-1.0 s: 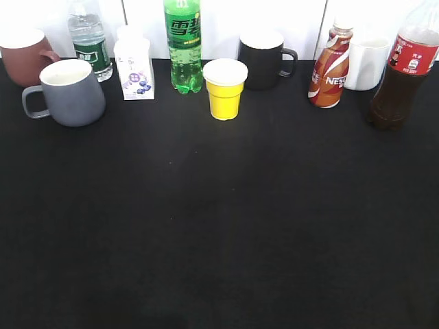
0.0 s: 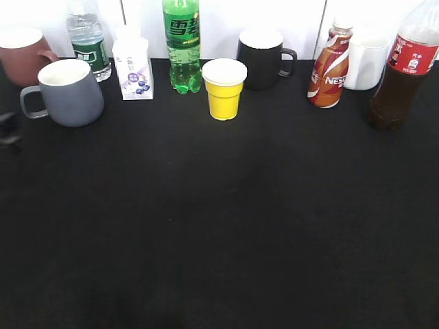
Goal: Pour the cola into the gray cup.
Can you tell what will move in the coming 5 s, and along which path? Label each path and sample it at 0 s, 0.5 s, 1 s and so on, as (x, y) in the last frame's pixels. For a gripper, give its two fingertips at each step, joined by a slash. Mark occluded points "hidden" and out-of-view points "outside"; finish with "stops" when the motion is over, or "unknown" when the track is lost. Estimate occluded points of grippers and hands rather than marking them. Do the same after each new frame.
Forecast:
gray cup: (69, 93) (66, 94) (44, 84) (74, 95) (84, 98) (84, 98) (91, 104) (121, 124) (134, 151) (136, 161) (136, 162)
cola bottle with red label: (409, 63) (409, 63) (409, 63) (409, 63) (409, 63) (407, 57) (380, 4) (254, 23) (224, 49) (221, 63) (221, 56)
robot's left gripper: outside/(27, 122) (33, 92)/(53, 94) (14, 70)/(19, 72) (64, 81)/(69, 83) (66, 81)/(71, 83) (66, 81)/(71, 83) (74, 83)/(79, 86) (114, 103)/(118, 107) (138, 125)/(141, 130) stops
robot's right gripper: outside outside outside outside (385, 98)/(426, 99) (373, 79)/(395, 78) outside (232, 49)/(247, 20) (232, 55)/(238, 22) (235, 41)/(238, 9) (240, 29)/outside

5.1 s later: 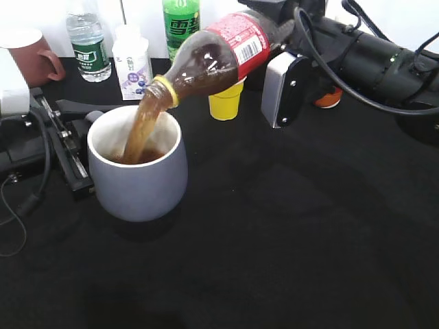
gray cup: (136, 162) (136, 160) (135, 154) (78, 86) (66, 95) (70, 90) stops
cola bottle with red label: (221, 55) (222, 46) (224, 32) (258, 15) (258, 12) (288, 8) (388, 17) (406, 55) stops
robot's left gripper: (139, 128)/(142, 133) (139, 129)/(142, 134) (134, 122)/(138, 126) (41, 63)/(47, 65) (45, 81)/(50, 82) (33, 91)/(50, 94) (11, 82)/(33, 86) (21, 86)/(43, 91) (23, 84)/(44, 89) outside outside
robot's right gripper: (240, 27)/outside (239, 22)/outside (233, 25)/outside (228, 4)/outside (228, 2)/outside outside (413, 20)/outside (369, 72)/(396, 70) (392, 82)/(432, 77) outside outside

